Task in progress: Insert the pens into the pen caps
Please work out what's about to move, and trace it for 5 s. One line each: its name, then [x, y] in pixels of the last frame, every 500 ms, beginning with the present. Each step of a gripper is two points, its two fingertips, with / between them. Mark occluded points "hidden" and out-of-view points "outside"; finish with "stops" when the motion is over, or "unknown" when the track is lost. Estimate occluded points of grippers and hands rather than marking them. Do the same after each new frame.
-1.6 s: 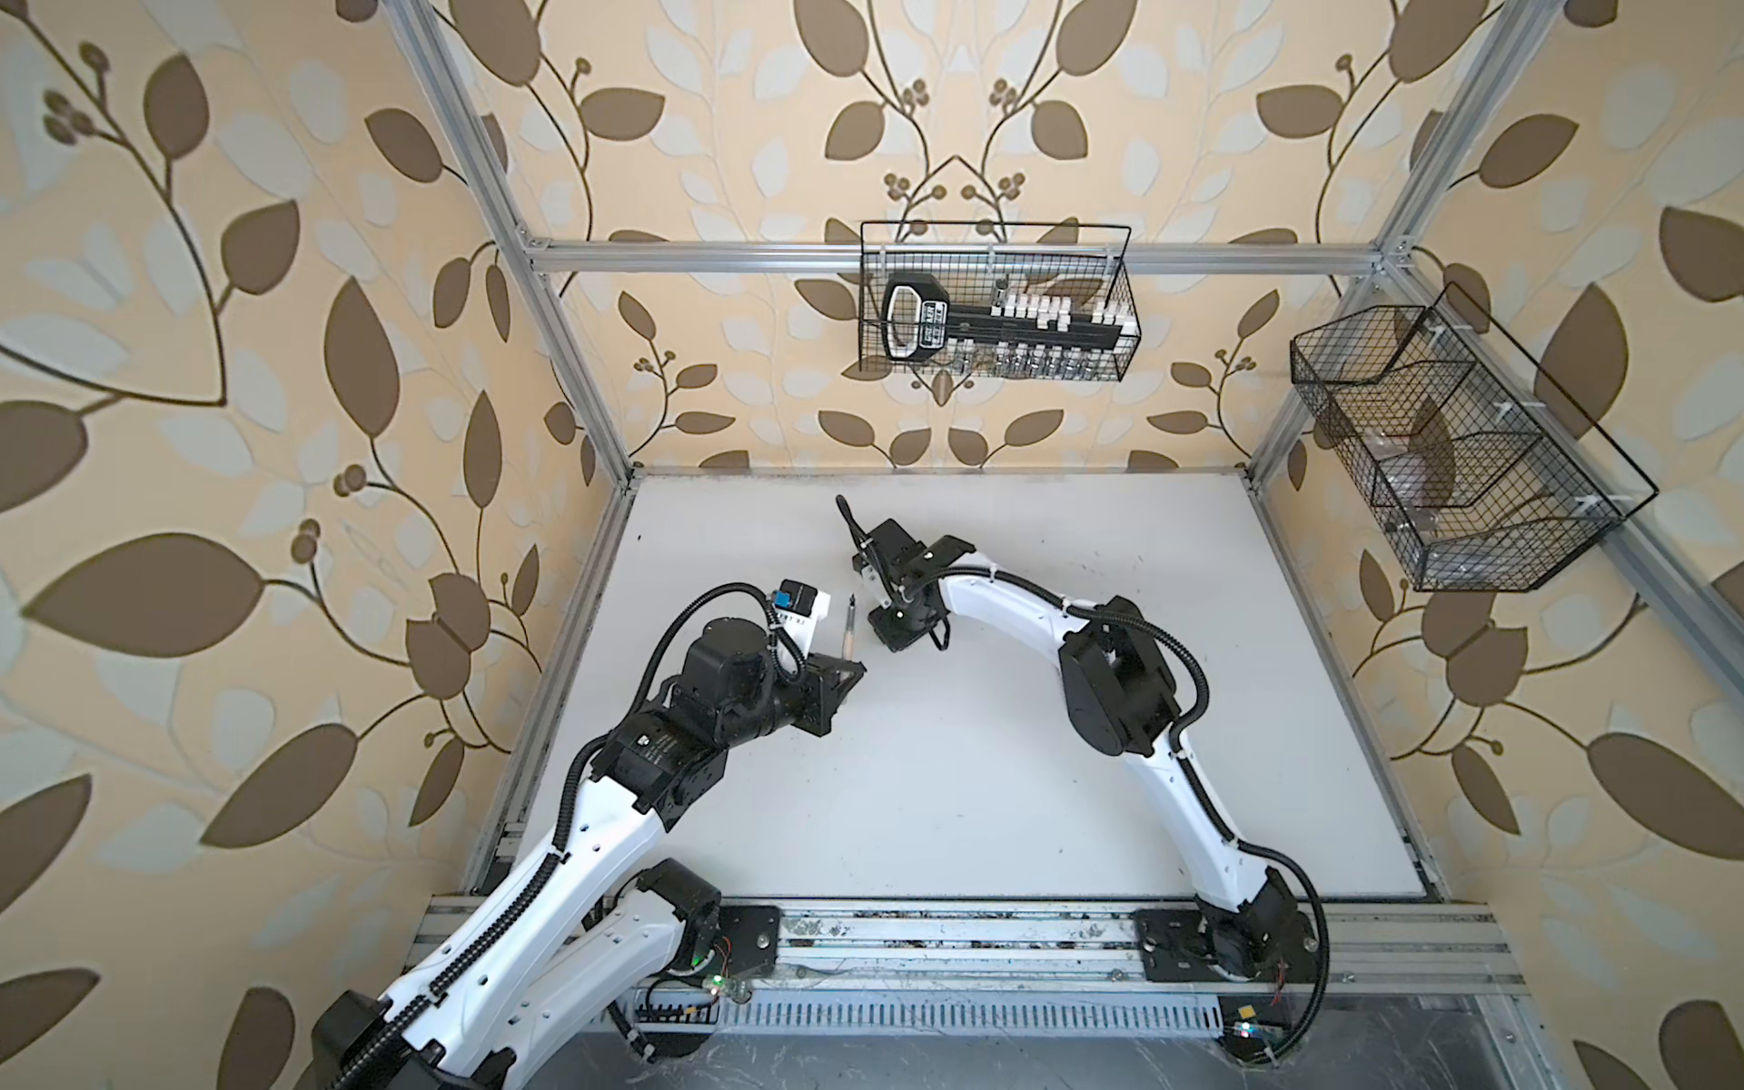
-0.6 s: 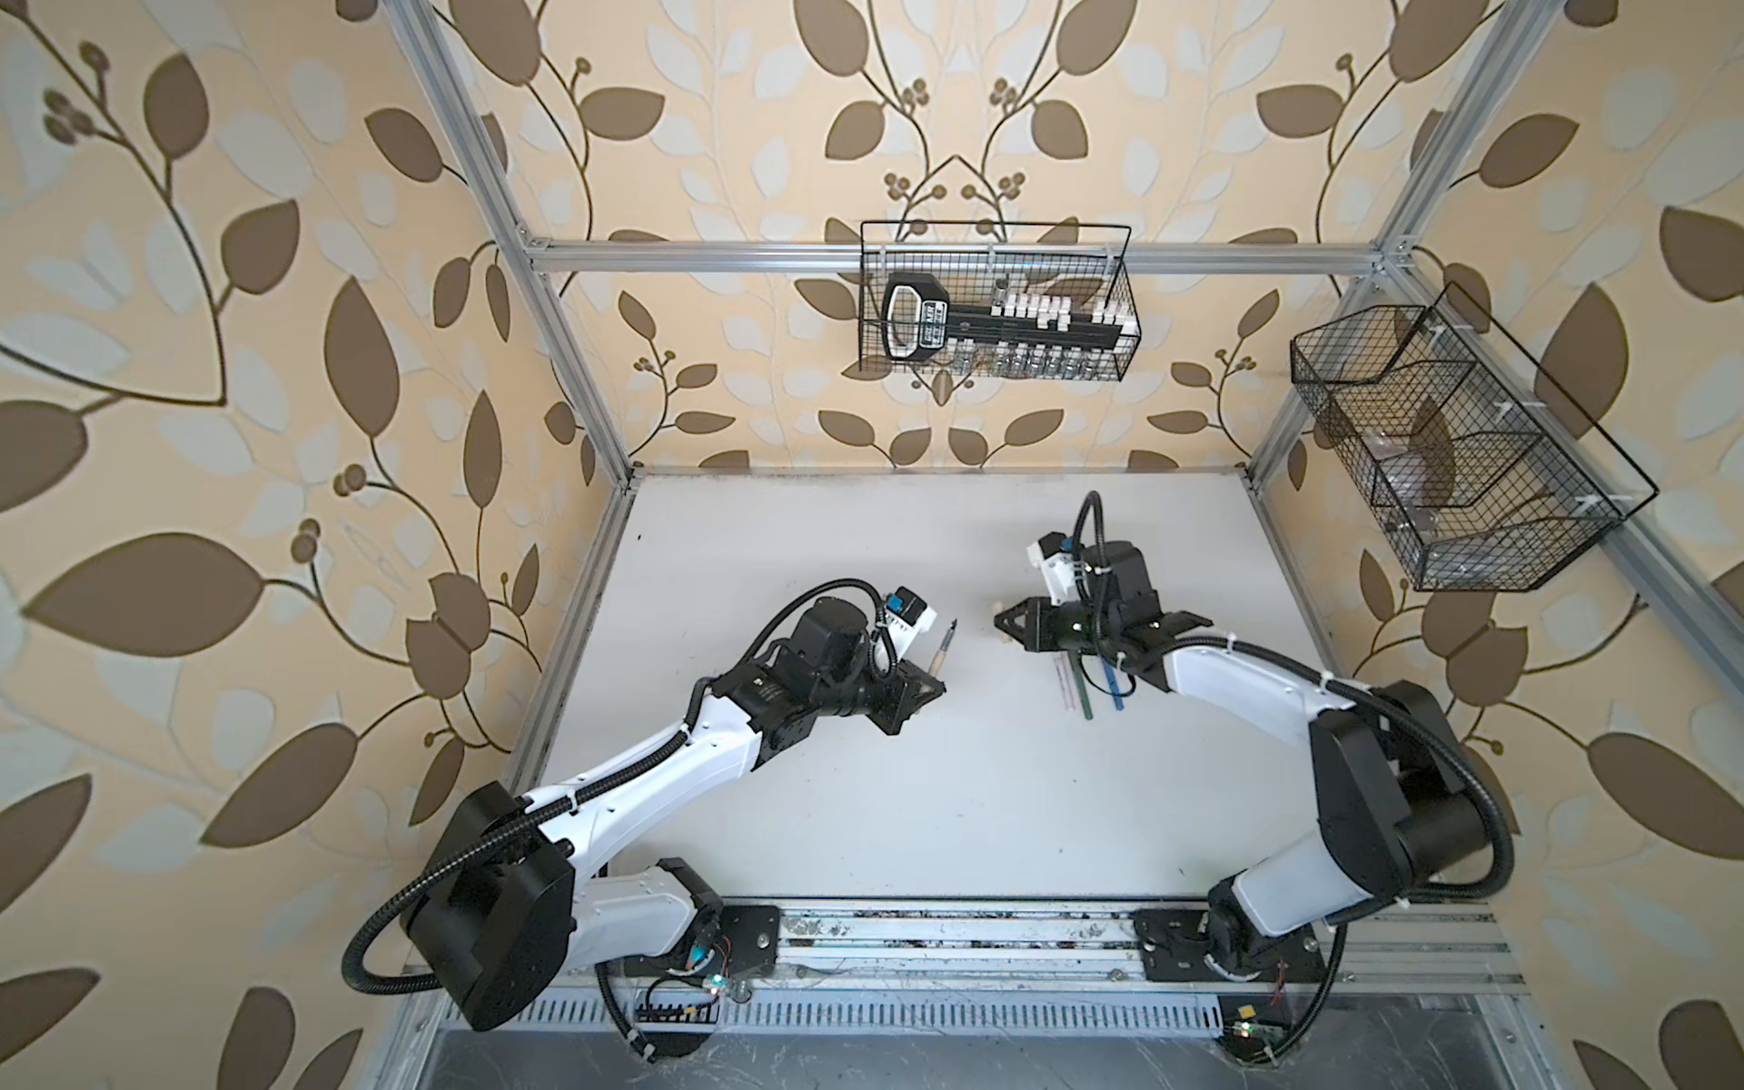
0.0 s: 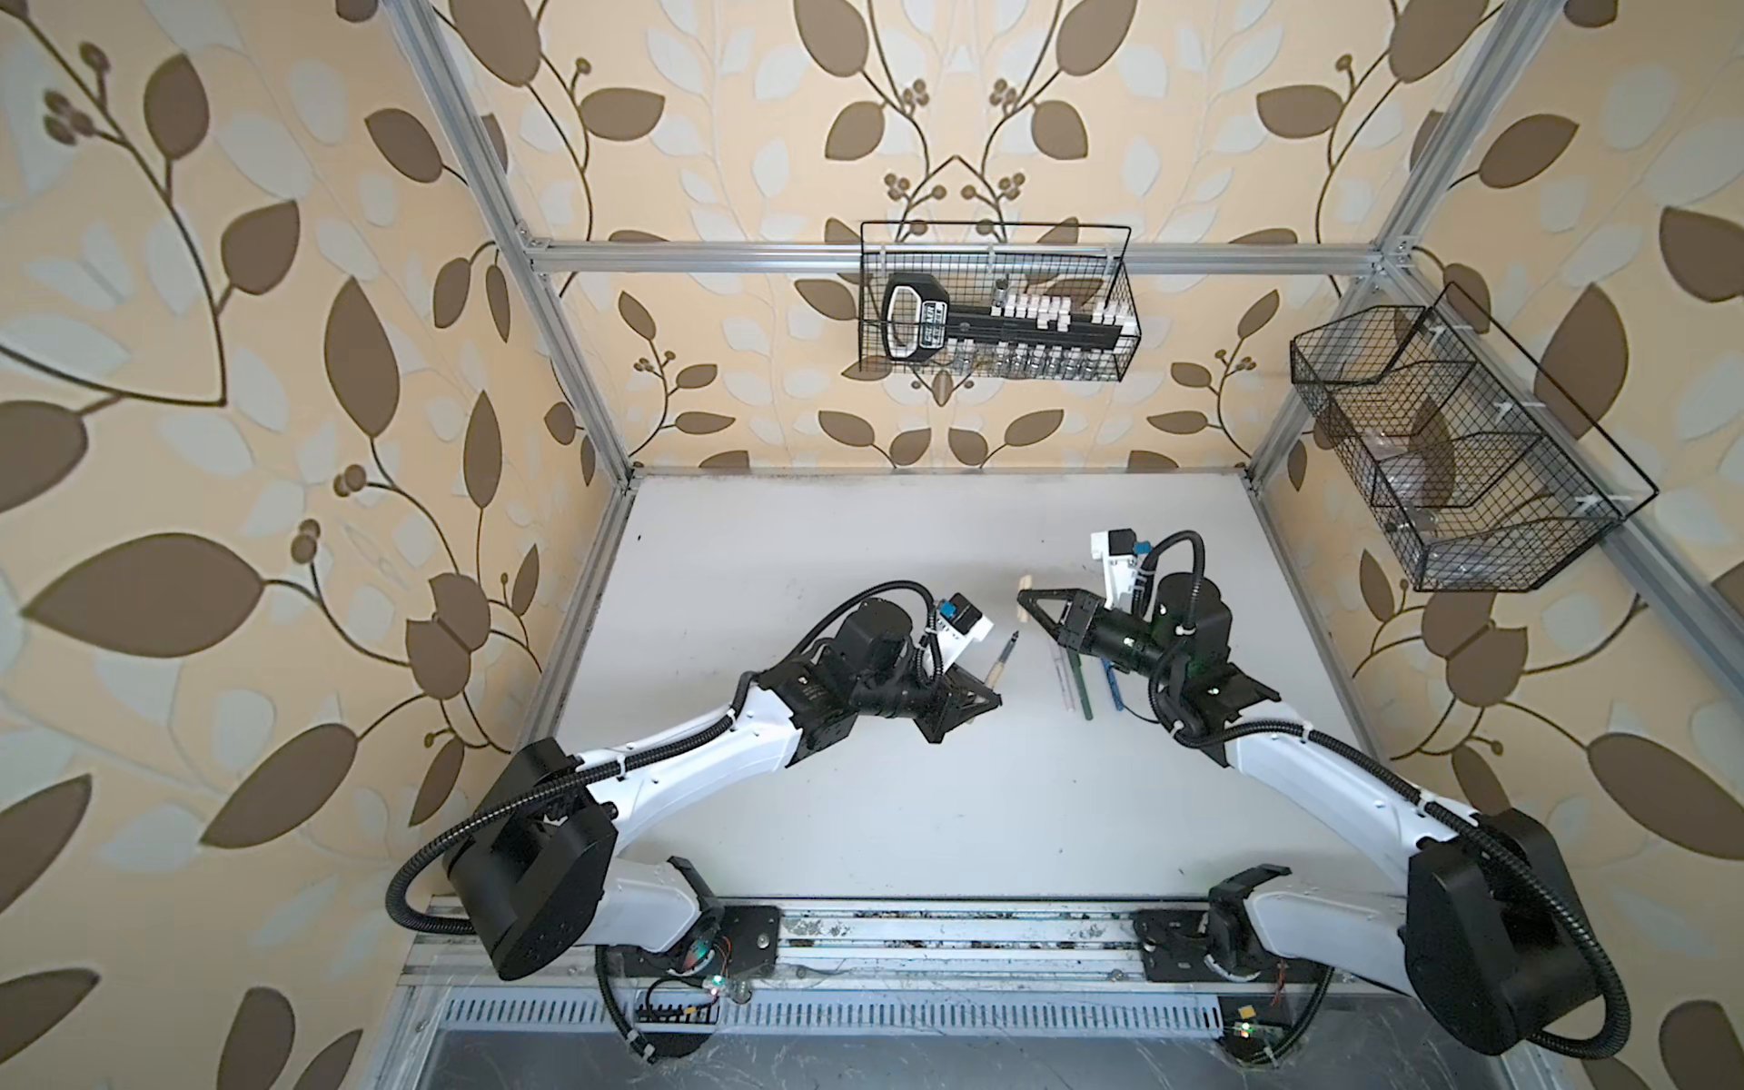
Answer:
robot's left gripper: [992, 696]/[996, 700] [994, 697]/[998, 701] [1000, 695]/[1004, 700] [1001, 695]/[1005, 700] [1001, 695]/[1005, 700] [1001, 695]/[1005, 700] [1001, 696]/[1005, 700] [1000, 697]/[1004, 701] [999, 698]/[1003, 703] [1014, 688]/[1018, 692] [1024, 675]/[1027, 679]

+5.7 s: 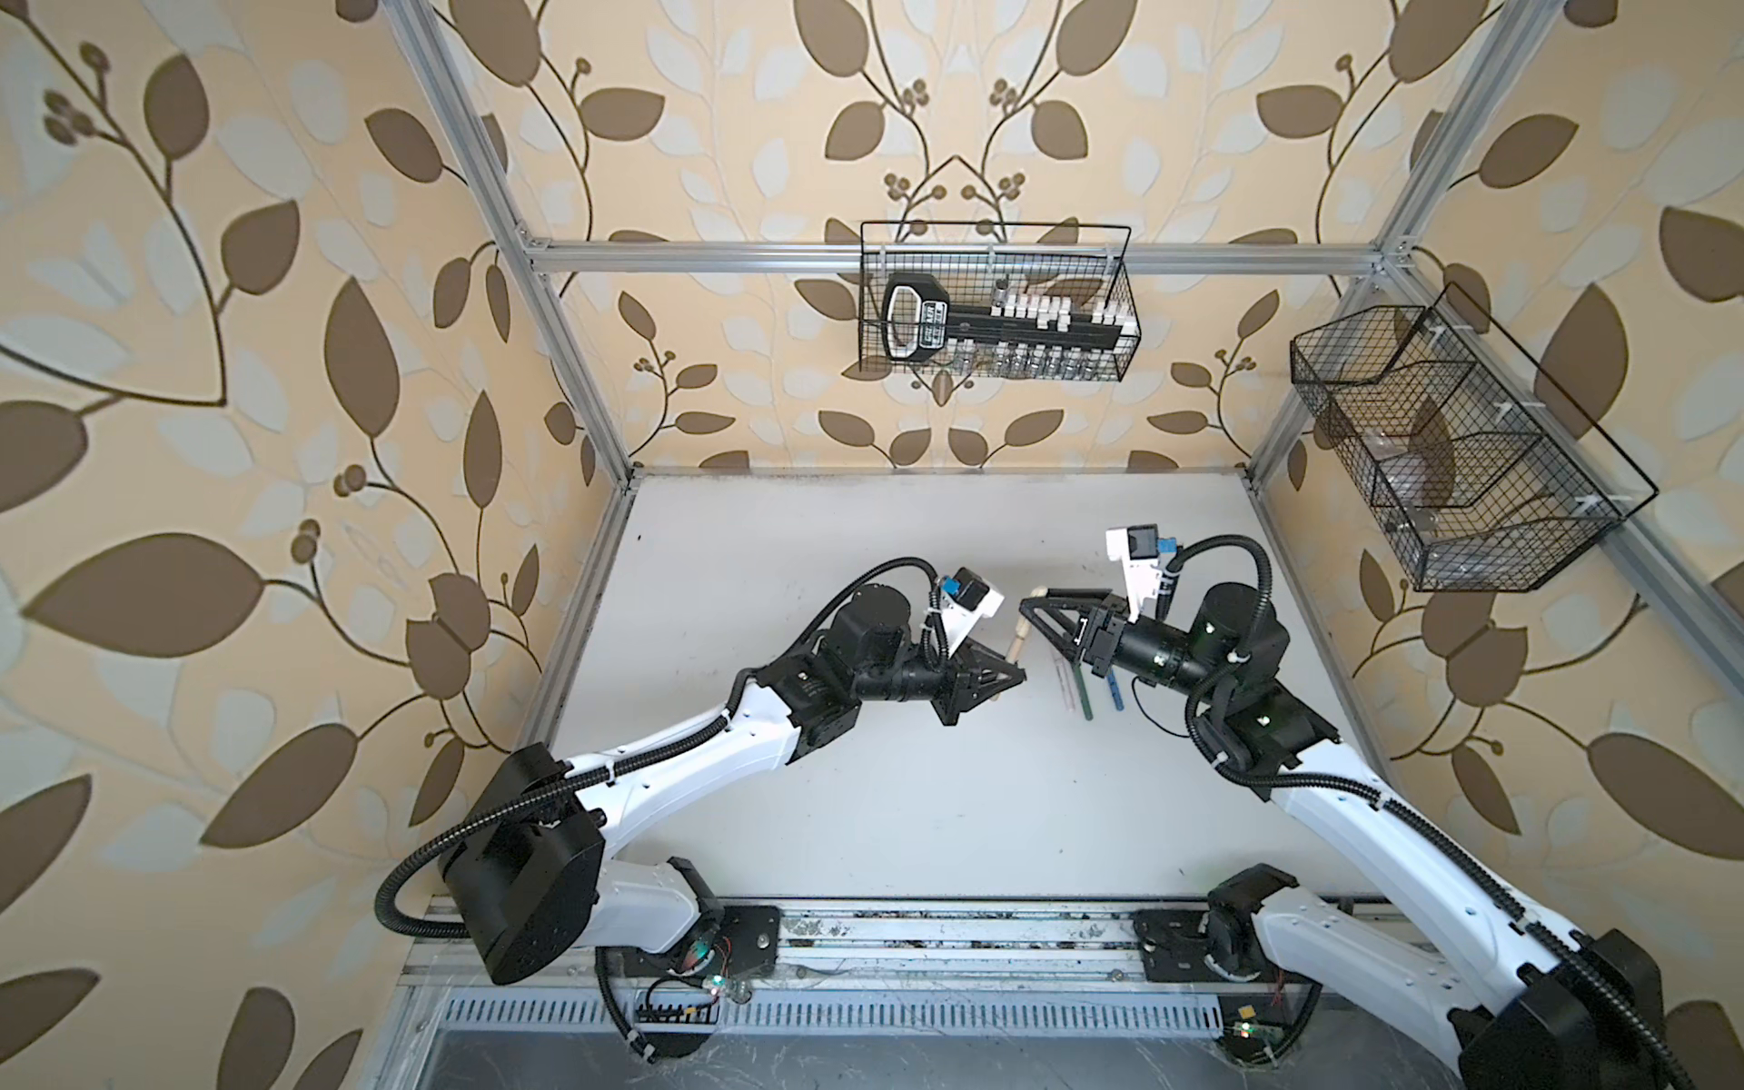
beige pen: [1016, 646] [1016, 646] [1016, 646] [1005, 630] [995, 619] [1000, 621] [968, 649] [963, 675] [1003, 683] [1020, 691] [1022, 692]
beige pen cap: [1030, 608] [1030, 608] [1030, 613] [1016, 599] [1004, 589] [1014, 589] [973, 619] [962, 647] hidden [1011, 657] [1011, 657]
robot's left gripper: [1018, 671]/[1022, 676] [1018, 671]/[1022, 676] [1016, 668]/[1020, 673] [1005, 646]/[1010, 651] [998, 632]/[1001, 637] [1000, 637]/[1003, 642] [967, 655]/[972, 657] [963, 723]/[969, 722] [1015, 704]/[1022, 702] [972, 693]/[1025, 689] [670, 629]/[742, 601]
robot's right gripper: [1023, 604]/[1035, 596] [1016, 602]/[1025, 595] [1019, 598]/[1022, 596] [1010, 588]/[1012, 586] [994, 580]/[997, 577] [1004, 583]/[1006, 580] [1098, 581]/[1123, 578] [1099, 630]/[1129, 635] [1112, 647]/[1144, 650] [1130, 651]/[1169, 656] [1150, 663]/[1215, 673]

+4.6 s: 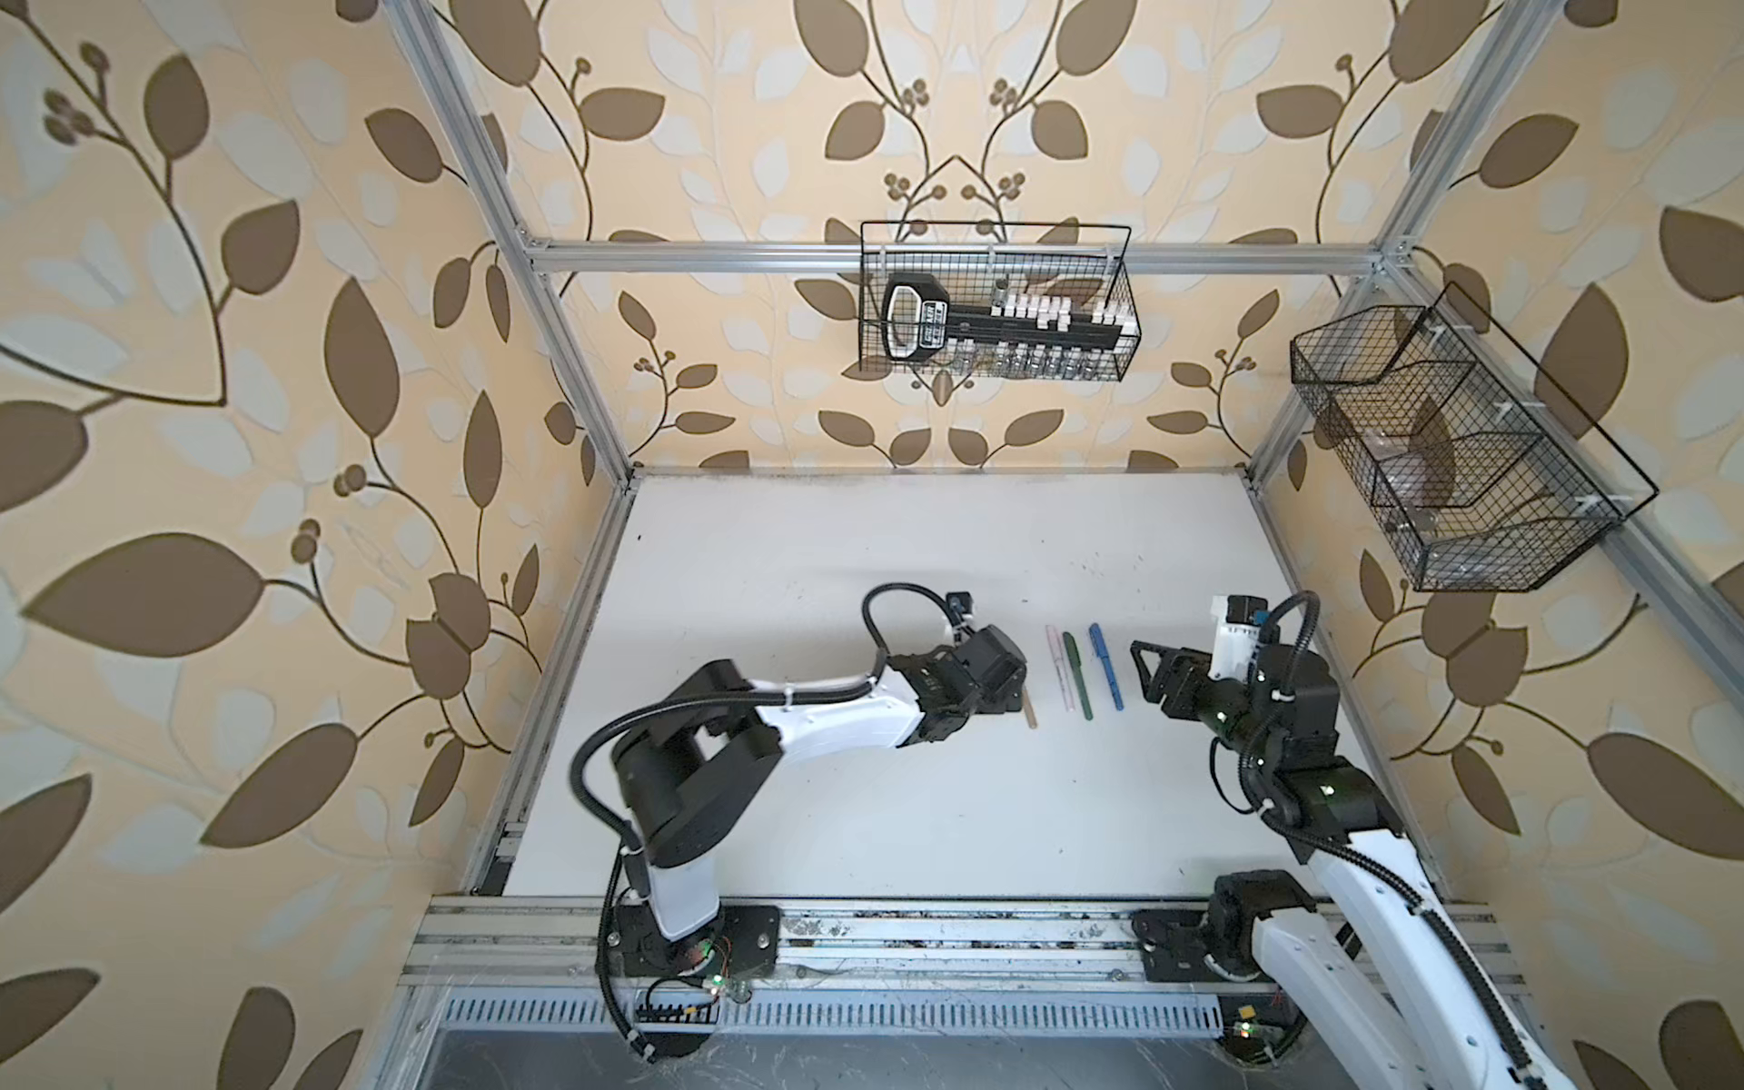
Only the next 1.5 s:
robot's left gripper: [943, 673]/[1007, 672] [676, 639]/[748, 620] stops
robot's right gripper: [1135, 646]/[1180, 654] [1147, 647]/[1214, 655] [1146, 639]/[1218, 646] [1145, 634]/[1217, 641]

